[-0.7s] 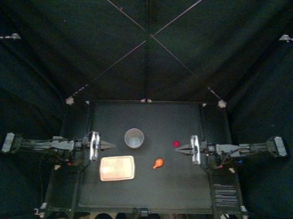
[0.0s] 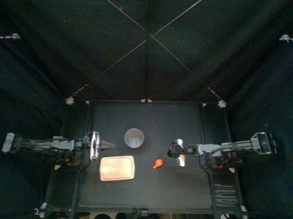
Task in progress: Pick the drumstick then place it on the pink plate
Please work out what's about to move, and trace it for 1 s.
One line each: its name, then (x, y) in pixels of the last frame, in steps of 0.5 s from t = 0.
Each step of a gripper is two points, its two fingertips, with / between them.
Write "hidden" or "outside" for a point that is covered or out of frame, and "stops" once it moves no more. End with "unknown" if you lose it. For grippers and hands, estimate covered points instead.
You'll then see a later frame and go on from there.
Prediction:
right gripper: (167, 154)/(167, 153) (161, 159)/(161, 156) (160, 168)/(158, 157)

